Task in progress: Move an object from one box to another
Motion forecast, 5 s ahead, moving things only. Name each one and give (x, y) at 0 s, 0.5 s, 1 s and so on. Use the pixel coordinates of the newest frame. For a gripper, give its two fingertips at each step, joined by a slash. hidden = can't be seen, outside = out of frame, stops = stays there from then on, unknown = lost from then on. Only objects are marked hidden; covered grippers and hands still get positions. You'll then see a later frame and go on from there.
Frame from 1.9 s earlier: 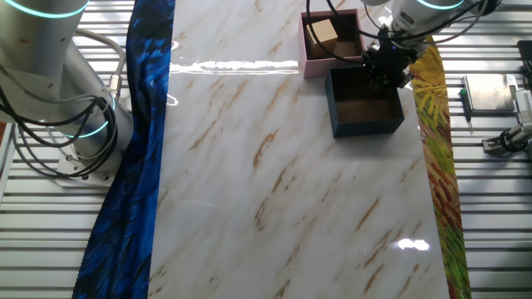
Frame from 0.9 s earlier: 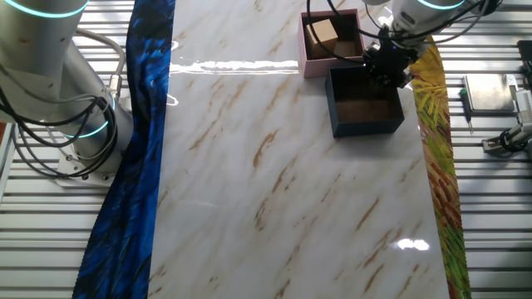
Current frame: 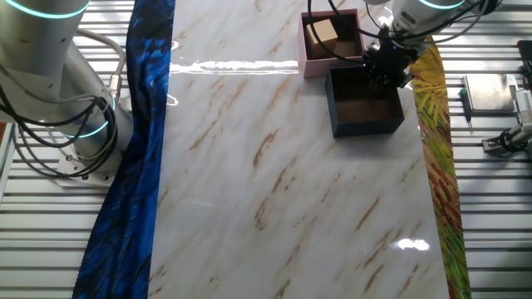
gripper: (373, 87)/(373, 87) (373, 87)/(373, 87) (373, 87)/(373, 87) (372, 88)/(372, 88) (373, 87)/(373, 87) (372, 87)/(372, 87) (372, 87)/(372, 87) (373, 87)/(373, 87) (379, 75)/(379, 75) (387, 67)/(387, 67) (386, 67)/(386, 67)

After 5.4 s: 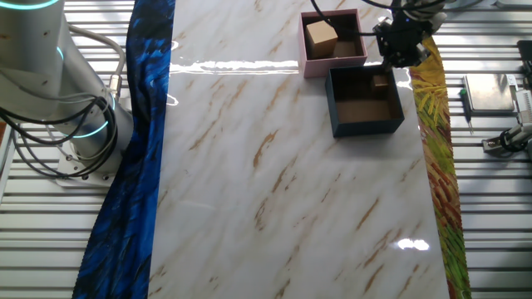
gripper: (386, 68)/(386, 68) (386, 67)/(386, 67) (386, 67)/(386, 67) (387, 68)/(387, 68) (384, 75)/(384, 75) (387, 75)/(387, 75) (384, 80)/(384, 80) (380, 86)/(380, 86) (369, 95)/(369, 95) (365, 95)/(365, 95) (382, 79)/(382, 79)

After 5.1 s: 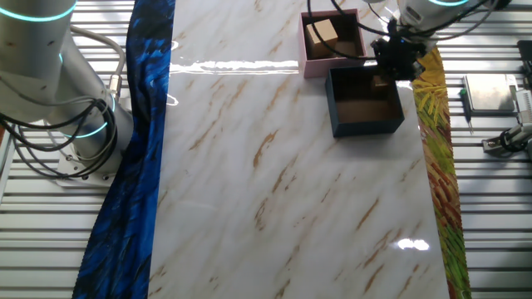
gripper: (384, 78)/(384, 78) (388, 75)/(388, 75) (385, 79)/(385, 79) (382, 84)/(382, 84) (368, 97)/(368, 97) (366, 94)/(366, 94) (383, 78)/(383, 78) stops

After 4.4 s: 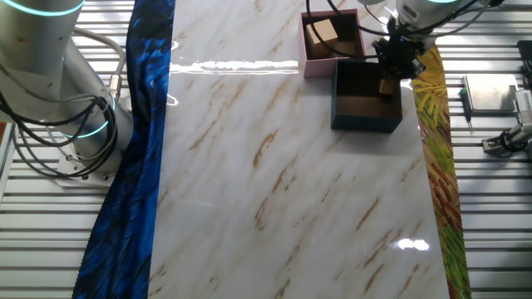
small wooden cube: (386, 89) (386, 89) (386, 89) (387, 89) (390, 87) (390, 87) (390, 87) (390, 87) (386, 89) (383, 93) (380, 102)
gripper: (387, 78)/(387, 78) (386, 78)/(386, 78) (387, 78)/(387, 78) (393, 70)/(393, 70) (388, 75)/(388, 75) (377, 87)/(377, 87) (365, 95)/(365, 95) (356, 98)/(356, 98) (341, 103)/(341, 103) (332, 106)/(332, 106) (338, 104)/(338, 104)

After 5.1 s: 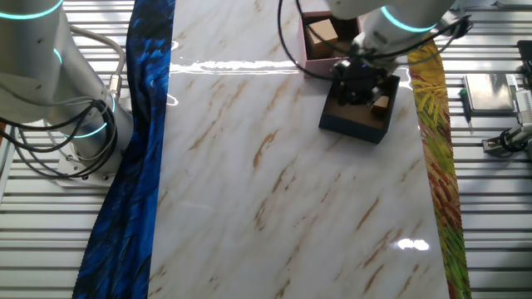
gripper: (340, 103)/(340, 103) (361, 92)/(361, 92) (385, 75)/(385, 75) (393, 69)/(393, 69) (400, 66)/(400, 66) (403, 65)/(403, 65) (397, 66)/(397, 66) (393, 69)/(393, 69) (393, 69)/(393, 69) (389, 74)/(389, 74) (382, 81)/(382, 81)

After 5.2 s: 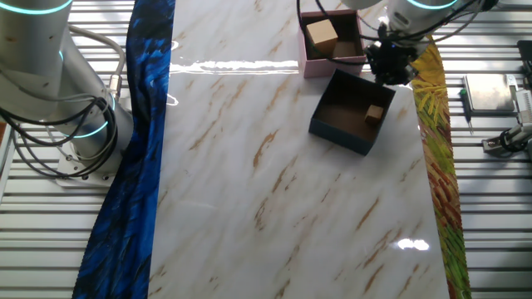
gripper: (379, 83)/(379, 83) (372, 88)/(372, 88) (371, 87)/(371, 87) (381, 88)/(381, 88) (382, 93)/(382, 93) stops

